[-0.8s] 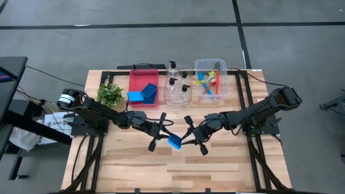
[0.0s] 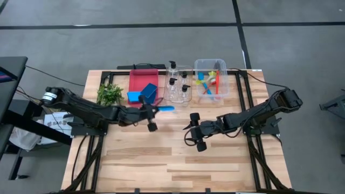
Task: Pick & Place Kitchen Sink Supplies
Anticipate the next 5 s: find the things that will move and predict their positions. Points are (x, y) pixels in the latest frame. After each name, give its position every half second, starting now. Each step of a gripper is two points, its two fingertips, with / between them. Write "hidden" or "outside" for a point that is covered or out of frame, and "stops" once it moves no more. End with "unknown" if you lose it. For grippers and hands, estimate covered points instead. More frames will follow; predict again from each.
blue sponge: (165, 109) (158, 95) (150, 80) (153, 77) (156, 75) stops
robot's left gripper: (163, 108)/(163, 109) (150, 84)/(151, 85) (143, 79)/(146, 82) (147, 83)/(149, 87) (137, 98)/(138, 102) (129, 102)/(130, 107) (131, 105)/(132, 109) (135, 110)/(135, 114) (135, 113)/(136, 117) stops
robot's right gripper: (184, 138)/(183, 129) (184, 137)/(183, 130) (184, 137)/(183, 129) (183, 136)/(182, 130) (188, 132)/(187, 126) (200, 125)/(199, 118) (218, 115)/(217, 109) (223, 115)/(222, 109) (223, 116)/(222, 110) (216, 116)/(216, 111) (216, 115)/(216, 110)

